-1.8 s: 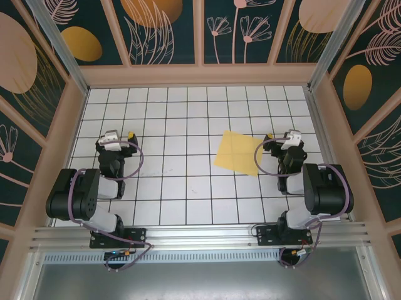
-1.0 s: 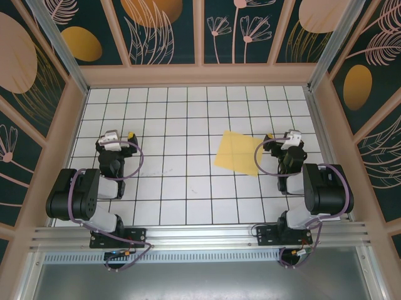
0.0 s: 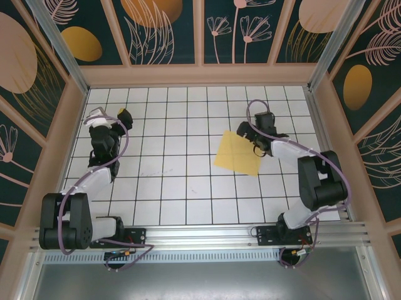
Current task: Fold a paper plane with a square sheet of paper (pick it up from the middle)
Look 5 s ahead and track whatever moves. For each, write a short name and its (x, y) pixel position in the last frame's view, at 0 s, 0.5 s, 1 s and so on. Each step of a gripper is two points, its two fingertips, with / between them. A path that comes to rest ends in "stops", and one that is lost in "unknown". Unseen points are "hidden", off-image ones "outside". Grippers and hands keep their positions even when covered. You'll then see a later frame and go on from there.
yellow paper sheet: (239, 153) (235, 152) (230, 151) (227, 150) (228, 150) (227, 149) (221, 147) (215, 145) (221, 145) (225, 146) (216, 149)
robot's left gripper: (102, 119)/(122, 110) (111, 122)/(129, 114) (113, 123)/(132, 115) (116, 124)/(134, 116) (116, 124)/(134, 117) (117, 124)/(135, 117) (123, 126)/(138, 119) (150, 134)/(160, 130) (172, 135)/(182, 132) (183, 133)/(192, 131) (184, 145)/(190, 142)
robot's right gripper: (243, 129)/(261, 138) (235, 132)/(252, 140) (220, 135)/(240, 136) (214, 143)/(234, 141) (216, 146)/(235, 144) (218, 146)/(234, 144) (212, 143)/(216, 144) (211, 139)/(214, 140) (224, 136)/(227, 138) (228, 140)/(231, 142) (208, 146)/(211, 146)

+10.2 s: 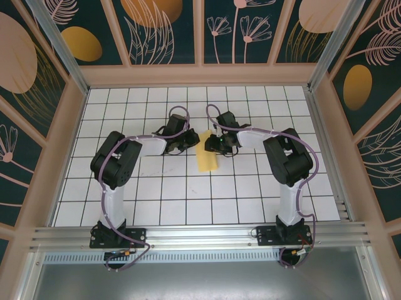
robot's right gripper: (207, 150)/(213, 151) (208, 150)/(213, 151) (207, 149)/(213, 150) (212, 142)/(219, 143) (204, 147)/(208, 148) (208, 153)/(211, 154) (209, 156)/(212, 157) (210, 158)/(213, 159) (213, 165)/(215, 165) (214, 169)/(215, 170) (210, 146)/(211, 146)

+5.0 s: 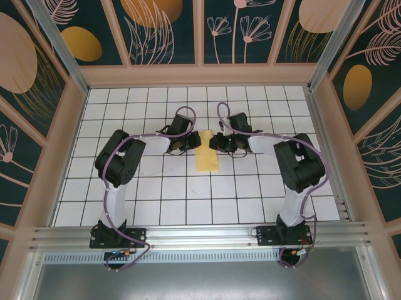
robot's right gripper: (210, 146)/(211, 146) (213, 149)/(215, 149) (210, 138)/(211, 138) (213, 136)/(214, 137) (213, 133)/(213, 134) (212, 133)/(213, 133) (214, 146)/(215, 147) (212, 152)/(213, 152) (215, 159)/(216, 159) (216, 166)/(216, 166) (217, 167)/(218, 167)

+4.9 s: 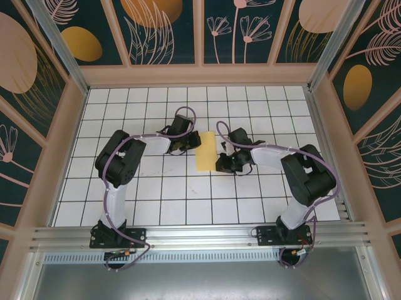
yellow paper sheet: (207, 151) (206, 151) (206, 151) (210, 150) (213, 151) (215, 151) (217, 151) stops
robot's left gripper: (198, 142)/(198, 142) (194, 142)/(196, 141) (175, 140)/(181, 138) (183, 143)/(190, 140) (211, 155)/(213, 154) (211, 162)/(212, 161) (211, 161)/(212, 161) (212, 161)/(212, 161) (213, 165)/(214, 165) stops
robot's right gripper: (217, 170)/(218, 170) (209, 137)/(210, 137) (205, 135)/(206, 135) (222, 137)/(223, 138) (230, 142)/(231, 142) (228, 135)/(230, 137) (220, 153)/(221, 153) (220, 158)/(220, 158) stops

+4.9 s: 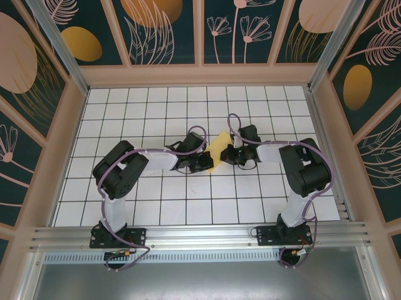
yellow paper sheet: (219, 151) (219, 151) (219, 151) (218, 151) (217, 151) (214, 151) (210, 151) (207, 151) stops
robot's left gripper: (212, 166)/(212, 166) (212, 165)/(212, 165) (211, 164)/(212, 164) (209, 163)/(212, 162) (188, 140)/(198, 136) (177, 152)/(194, 145) (182, 157)/(196, 150) (186, 162)/(197, 155) (188, 164)/(200, 157) (193, 161)/(202, 156) (200, 155)/(207, 151)
robot's right gripper: (221, 159)/(221, 159) (229, 149)/(230, 149) (237, 143)/(237, 143) (243, 136)/(245, 136) (226, 142)/(233, 144) (216, 139)/(223, 140) (211, 138)/(217, 139) stops

